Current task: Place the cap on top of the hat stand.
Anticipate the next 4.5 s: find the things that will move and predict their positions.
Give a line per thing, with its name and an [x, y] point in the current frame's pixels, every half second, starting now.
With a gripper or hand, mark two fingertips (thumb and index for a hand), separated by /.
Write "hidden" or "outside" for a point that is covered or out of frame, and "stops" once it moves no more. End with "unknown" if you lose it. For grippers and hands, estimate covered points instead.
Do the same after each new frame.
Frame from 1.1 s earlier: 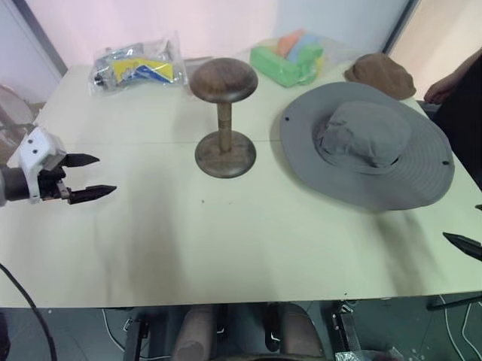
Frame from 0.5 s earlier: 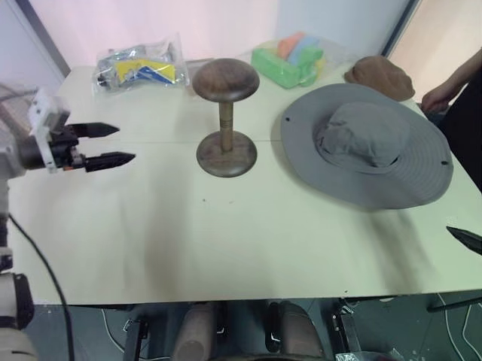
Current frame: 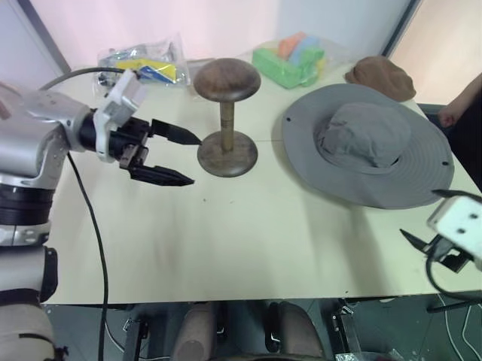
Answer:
gray wide-brim hat: [366, 144] [365, 144] [359, 141] [344, 117] [275, 35] [187, 79] [205, 115] [207, 120] [201, 122] [197, 123]
left gripper: [202, 143]/[194, 182] [224, 143]/[213, 183] [224, 140]/[214, 180] [210, 131]/[204, 170] [131, 93]/[143, 128] [39, 76]/[64, 106] [37, 62]/[64, 93] [63, 74]/[84, 107] [63, 89]/[84, 121] [58, 103]/[79, 134]
right gripper: [431, 191]/[399, 229] [394, 179]/[371, 214] [376, 167]/[358, 195] [364, 152]/[361, 157] [330, 44]/[328, 48] [239, 86]/[237, 91] [257, 141]/[257, 145] [263, 145]/[259, 161] [313, 130]/[298, 167] [380, 120]/[356, 160]
human hand: [440, 117]/[444, 125] [437, 114]/[441, 120] [436, 117]/[440, 124] [435, 117]/[439, 125] outside [436, 114]/[441, 121] [432, 113]/[436, 120] [436, 114]/[440, 122] [435, 111]/[439, 118] [432, 107]/[436, 114]

